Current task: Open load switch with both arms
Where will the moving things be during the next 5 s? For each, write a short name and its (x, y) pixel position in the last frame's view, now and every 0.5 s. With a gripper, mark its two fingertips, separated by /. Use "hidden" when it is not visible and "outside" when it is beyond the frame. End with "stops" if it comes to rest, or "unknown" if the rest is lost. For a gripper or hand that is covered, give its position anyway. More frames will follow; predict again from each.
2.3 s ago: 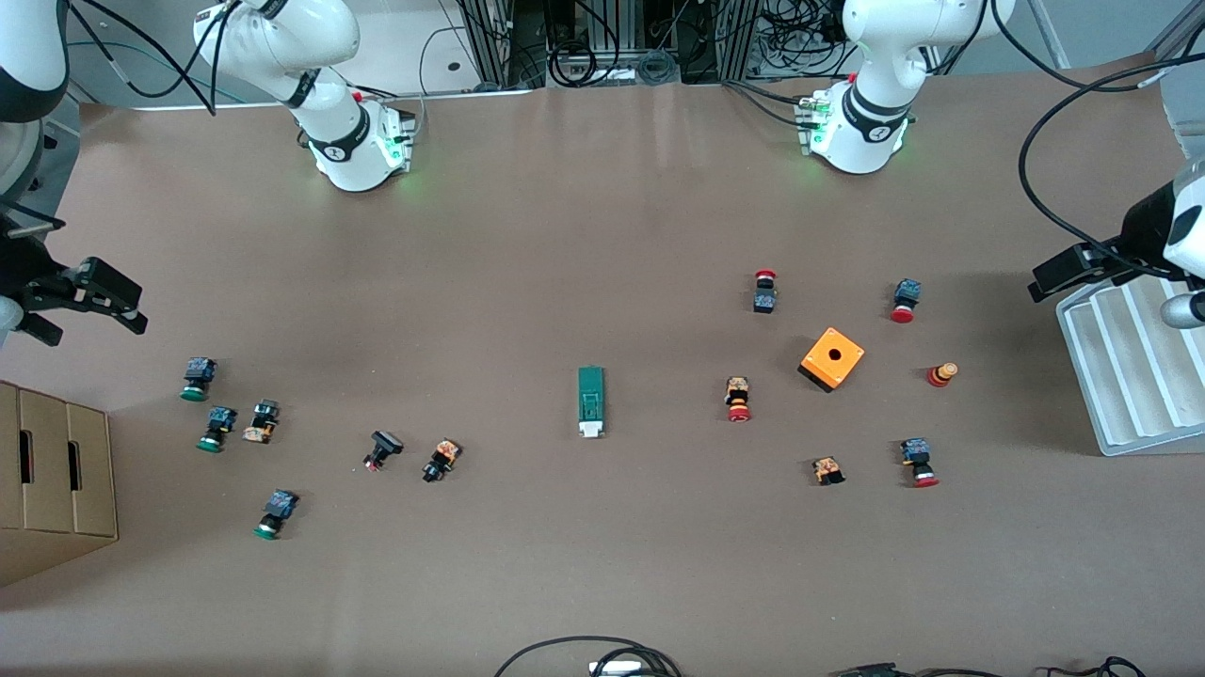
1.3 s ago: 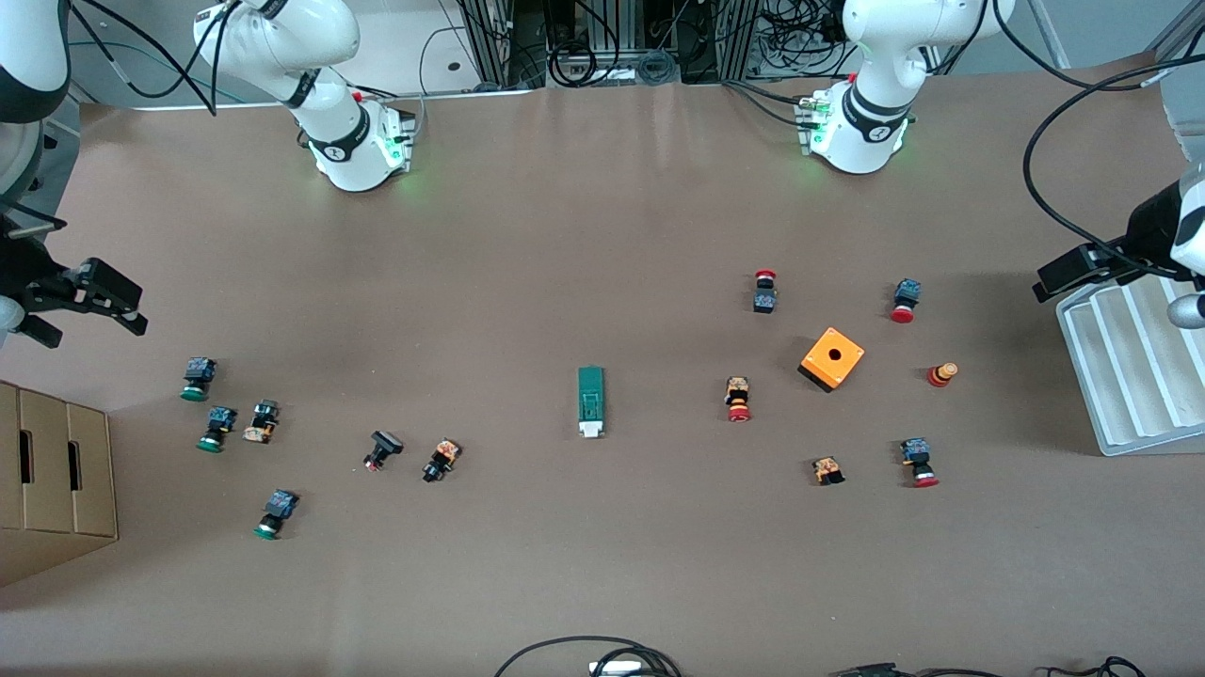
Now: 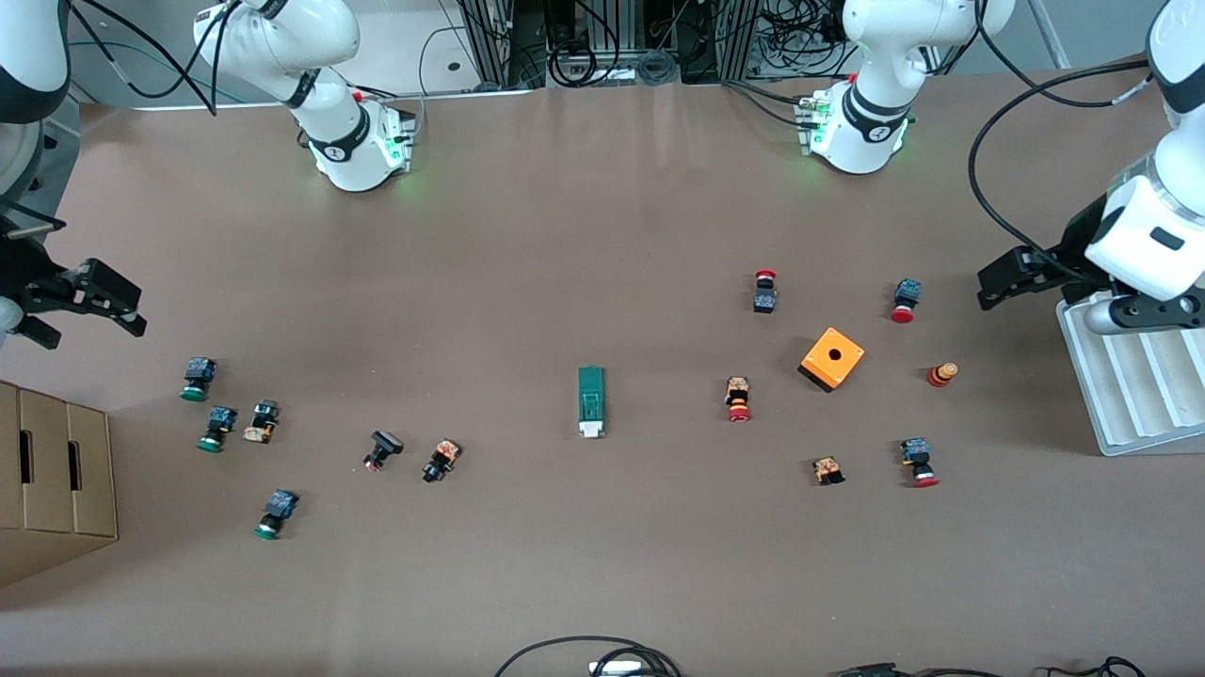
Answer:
robot's left gripper: (983, 303)/(1061, 297) (919, 309)/(996, 308) (816, 322)/(894, 317) (711, 314)/(784, 301) (652, 324)/(719, 312) (617, 330)/(679, 313) (596, 339)/(655, 322) (566, 347)/(621, 336) (564, 360)/(617, 351) (569, 370)/(619, 361) (562, 382)/(612, 374)

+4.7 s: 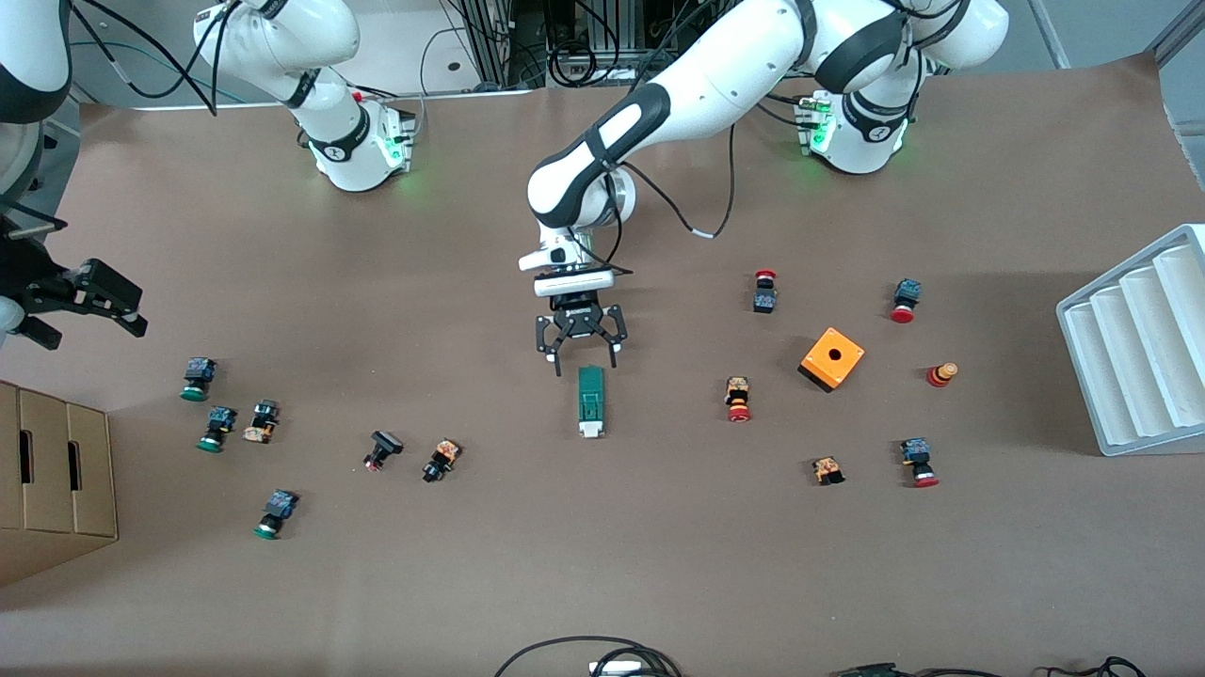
robot's right gripper: (64, 341)/(142, 329) (64, 341)/(142, 329) (66, 341)/(144, 329) (69, 349)/(147, 338) (118, 366)/(189, 353) (215, 376)/(281, 365) (361, 383)/(418, 396) (481, 374)/(525, 409) (572, 378)/(598, 421) (597, 395)/(613, 439) (598, 413)/(608, 452)

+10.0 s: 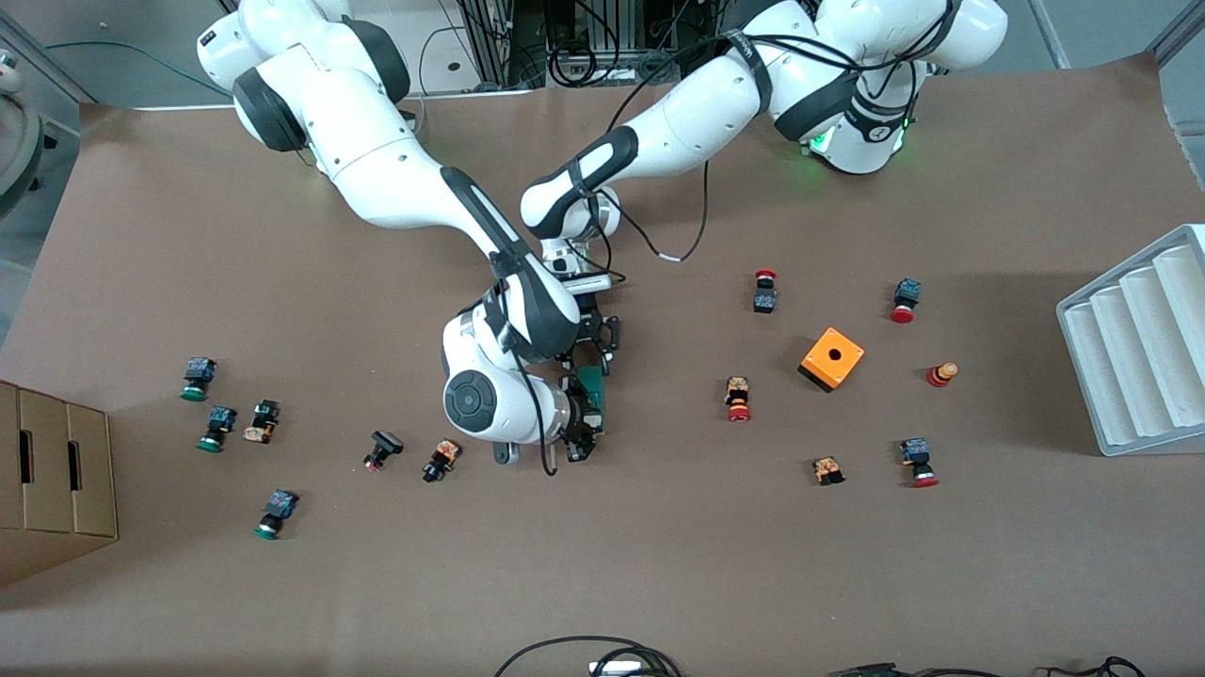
robot's right gripper: (596, 413)/(598, 430) (595, 409)/(598, 426) (593, 400)/(596, 417) (593, 399)/(595, 416) (594, 398)/(596, 415) (592, 396)/(594, 410) (590, 383)/(593, 397) (595, 375)/(598, 389) stops

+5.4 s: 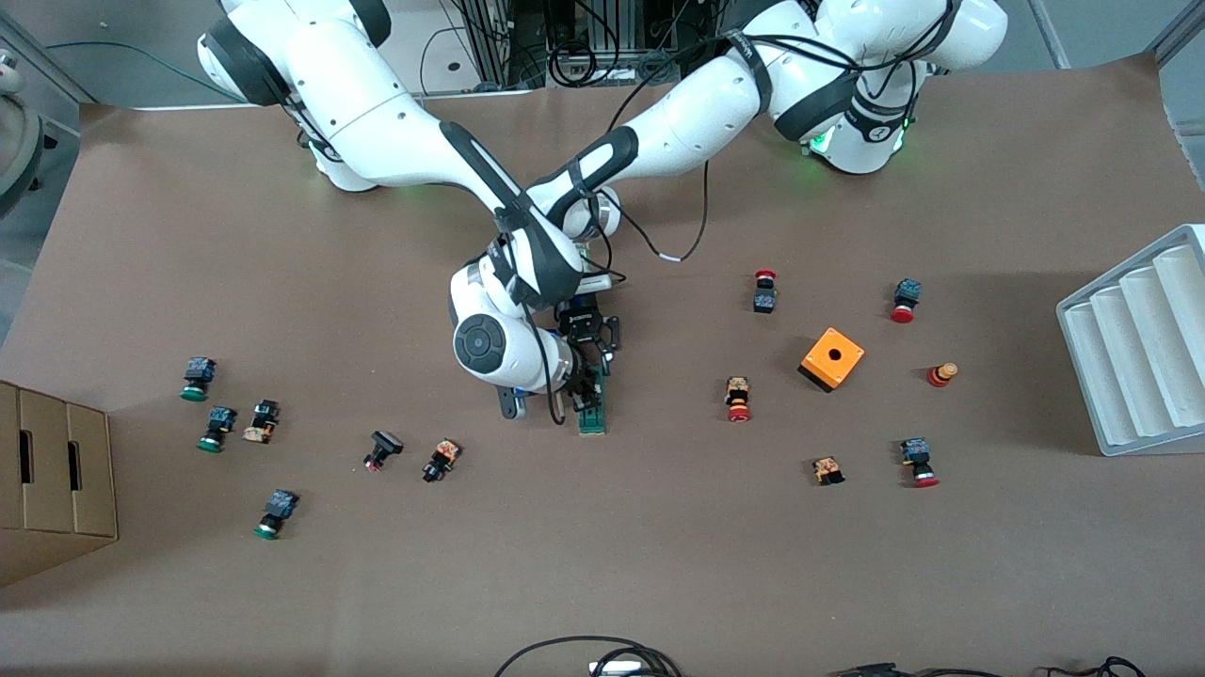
robot's right gripper: (596, 377)/(597, 380) (596, 377)/(596, 379) (595, 378)/(596, 381) (593, 378)/(595, 386) (594, 379)/(594, 380) (594, 378)/(594, 379) (593, 383)/(593, 384) (591, 384)/(592, 391) (530, 378)/(547, 418) (368, 356)/(410, 389) (209, 336)/(265, 339)

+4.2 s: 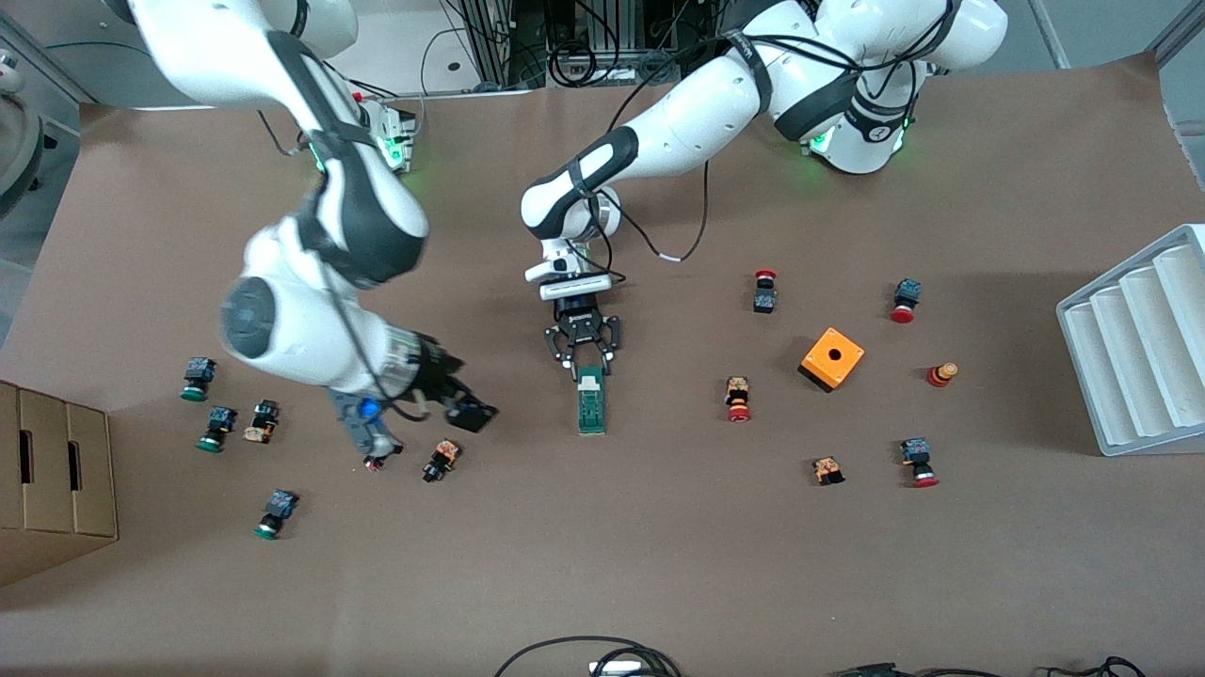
robot's left gripper: (577, 382)/(607, 376) (563, 379)/(609, 369) (556, 365)/(603, 352) (539, 349)/(590, 334) (525, 344)/(581, 329) (527, 334)/(591, 320) (563, 333)/(636, 320) (621, 355)/(701, 347) (759, 371)/(849, 369) (899, 390)/(990, 385) (1011, 392)/(1089, 375)
robot's right gripper: (469, 369)/(498, 414) (307, 342)/(355, 362) (172, 343)/(231, 339) (155, 346)/(219, 339) (146, 347)/(212, 341) (103, 355)/(171, 344) (111, 355)/(181, 345) stops

